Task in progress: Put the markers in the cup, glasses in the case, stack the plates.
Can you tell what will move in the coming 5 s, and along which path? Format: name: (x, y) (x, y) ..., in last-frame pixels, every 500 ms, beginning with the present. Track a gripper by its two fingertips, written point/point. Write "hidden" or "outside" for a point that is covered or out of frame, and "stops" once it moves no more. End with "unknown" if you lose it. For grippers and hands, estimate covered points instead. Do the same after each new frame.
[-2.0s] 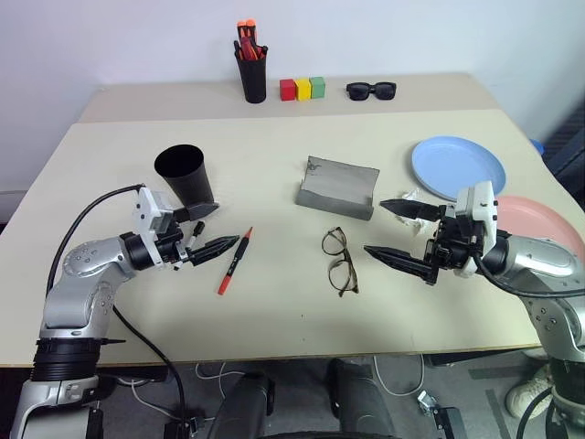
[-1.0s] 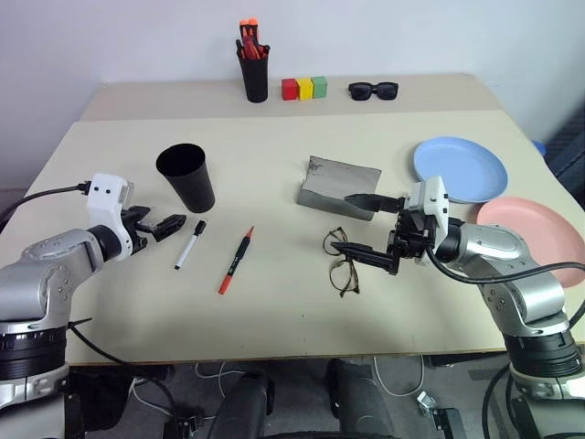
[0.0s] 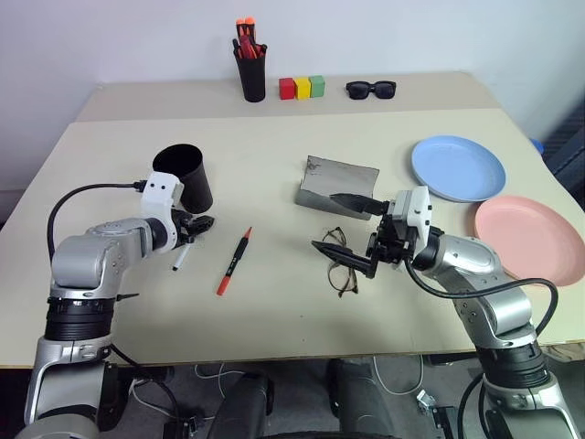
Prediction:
white marker with black cap: (189, 244) (185, 246) (186, 245) (186, 245) (175, 254) (216, 197) (199, 166) (188, 167) (191, 179) hidden (191, 179)
left gripper: (192, 217)/(215, 219) (186, 224)/(203, 227) (185, 224)/(201, 224) (185, 228)/(198, 227) (186, 234)/(192, 234) (229, 172)/(234, 177) (196, 124)/(208, 130) (164, 112)/(184, 119) (134, 100)/(184, 114) (210, 120)/(252, 139) (232, 207)/(268, 215)
right gripper: (329, 197)/(311, 241) (331, 195)/(313, 239) (331, 194)/(313, 238) (330, 193)/(313, 238) (331, 192)/(313, 237) (347, 180)/(333, 220) (345, 179)/(329, 220) stops

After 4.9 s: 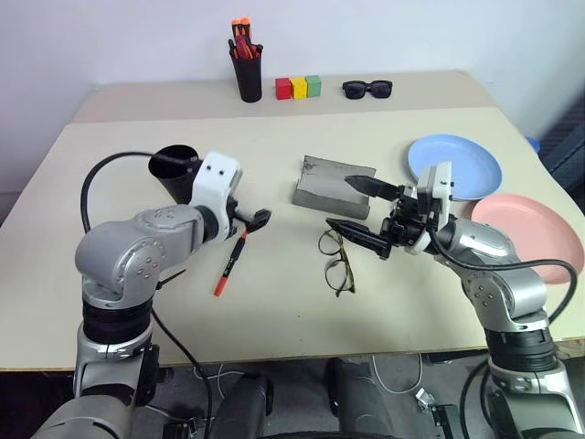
red and black marker: (235, 261) (235, 261) (235, 262) (235, 262) (234, 262) (213, 225) (176, 164) (140, 103) (163, 163) (172, 183) (174, 187)
left gripper: (232, 203)/(271, 212) (230, 222)/(257, 228) (229, 236)/(249, 241) (232, 241)/(252, 249) (234, 245)/(255, 257) (218, 214)/(226, 217) (175, 153)/(184, 155) (133, 93)/(143, 93) (133, 122)/(159, 125) (162, 125)/(204, 139) (224, 125)/(260, 150)
right gripper: (344, 178)/(325, 219) (342, 183)/(323, 224) (340, 187)/(322, 228) (341, 185)/(322, 226) (342, 184)/(322, 225) (343, 180)/(324, 221) (345, 176)/(325, 217) (347, 172)/(326, 212) (347, 172)/(326, 212) (353, 170)/(331, 208) (362, 165)/(338, 201)

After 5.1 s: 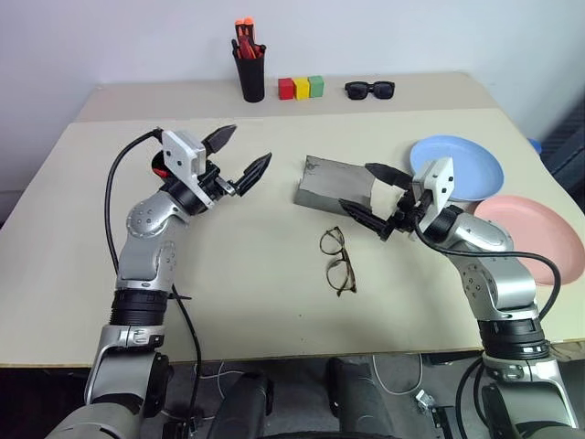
gray glasses case: (336, 187) (336, 187) (336, 187) (339, 190) (344, 199) (343, 198) (341, 192) (319, 198) (285, 212) (275, 220) (275, 220)
left gripper: (237, 125)/(271, 153) (321, 170)/(338, 200) (320, 187)/(335, 215) (322, 209)/(327, 216) (317, 201)/(322, 213) (319, 197)/(329, 225) (324, 210)/(331, 222) (305, 218)/(310, 225) (270, 223)/(273, 236) (270, 217)/(268, 252) (252, 217)/(256, 259)
right gripper: (364, 165)/(339, 199) (364, 165)/(338, 199) (367, 166)/(338, 199) (367, 166)/(337, 199) (365, 166)/(336, 201) (365, 166)/(336, 201) (365, 166)/(336, 201) (364, 166)/(336, 201) (363, 165)/(335, 200) (361, 168)/(333, 202) (357, 195)/(324, 221)

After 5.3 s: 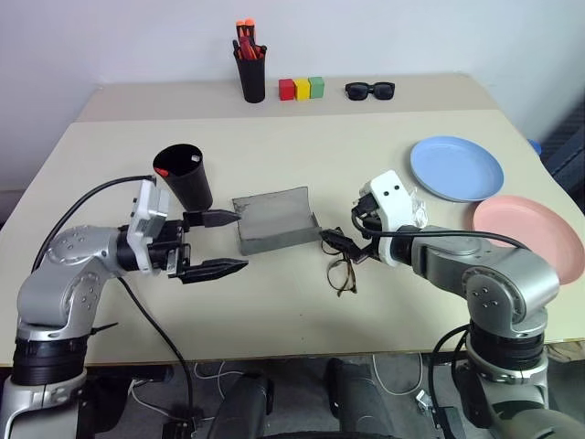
gray glasses case: (275, 220) (275, 220) (275, 220) (261, 219) (260, 220) (259, 221) (258, 221) (273, 223) (288, 228) (296, 231) (296, 231)
tortoiseshell eyeglasses: (340, 262) (340, 262) (340, 262) (341, 259) (312, 195) (279, 180) (254, 198) (278, 217) (294, 230) (298, 236) (295, 238)
left gripper: (241, 217)/(249, 262) (236, 228)/(244, 273) (237, 230)/(245, 277) (239, 231)/(247, 278) (236, 230)/(245, 275) (235, 230)/(245, 274) (235, 230)/(246, 274) (236, 229)/(247, 274) (237, 228)/(247, 273) (237, 219)/(248, 264) (254, 192)/(265, 221)
right gripper: (355, 210)/(319, 233) (355, 220)/(329, 244) (352, 237)/(330, 260) (348, 249)/(343, 253) (320, 187)/(314, 192) (288, 173)/(282, 178) (261, 190)/(256, 195) (284, 210)/(279, 215) (298, 223)/(292, 227) (301, 214)/(293, 232) (308, 194)/(294, 233)

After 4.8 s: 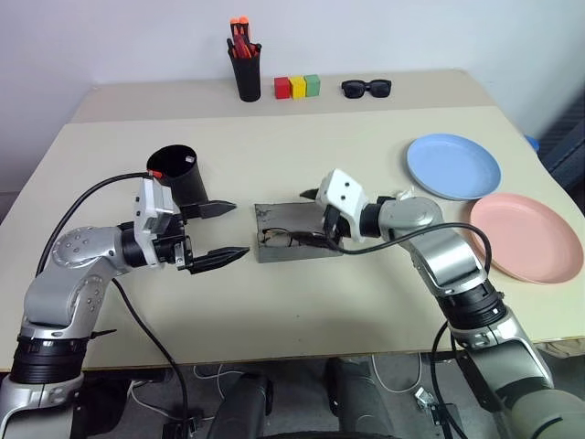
gray glasses case: (296, 231) (296, 231) (298, 233) (300, 239) (302, 245) stops
pink plate: (526, 238) (526, 238) (526, 238) (526, 238) (526, 238) (526, 238) (530, 233) (527, 200) (453, 157) (444, 164) (442, 163)
left gripper: (237, 206)/(250, 249) (281, 170)/(288, 179) (286, 190)/(290, 194) (293, 208)/(298, 213) (291, 221)/(298, 232) (277, 178)/(291, 213) (280, 175)/(292, 212) (277, 171)/(291, 209) (271, 175)/(286, 212) stops
right gripper: (299, 195)/(288, 234) (323, 194)/(303, 230) (315, 217)/(300, 258) (317, 219)/(301, 261) (350, 198)/(329, 235) (456, 191)/(420, 211) (486, 231)/(466, 240) (489, 193)/(483, 199) (423, 167)/(413, 173) (411, 182)/(382, 195) (409, 211)/(394, 216)

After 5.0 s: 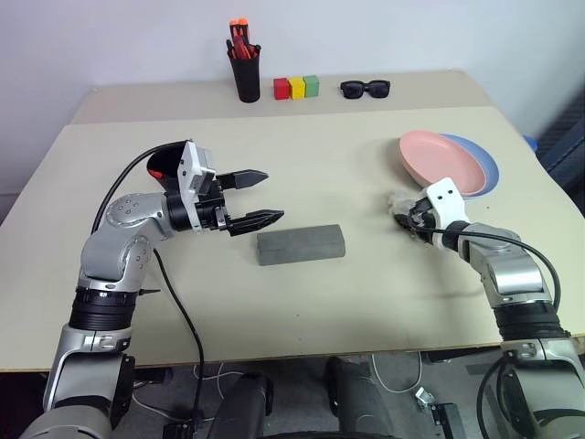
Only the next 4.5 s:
crumpled white tissue: (405, 211) (431, 123) (425, 158) (422, 158) (422, 158) (423, 158) (423, 158) (429, 162) (432, 164) (435, 166)
left gripper: (269, 176)/(284, 212) (268, 175)/(284, 212) (268, 177)/(284, 214) (268, 176)/(285, 213) (268, 171)/(286, 208) (267, 169)/(285, 206) (267, 170)/(285, 206) (266, 171)/(284, 207) (258, 179)/(275, 215) (224, 202)/(241, 238)
right gripper: (409, 211)/(394, 216) (432, 134)/(423, 137) (439, 145)/(417, 155) (427, 136)/(401, 143) (412, 161)/(394, 169) (413, 150)/(399, 153) (409, 155)/(390, 161) (414, 159)/(398, 168) (395, 146)/(377, 163) (386, 164)/(368, 200)

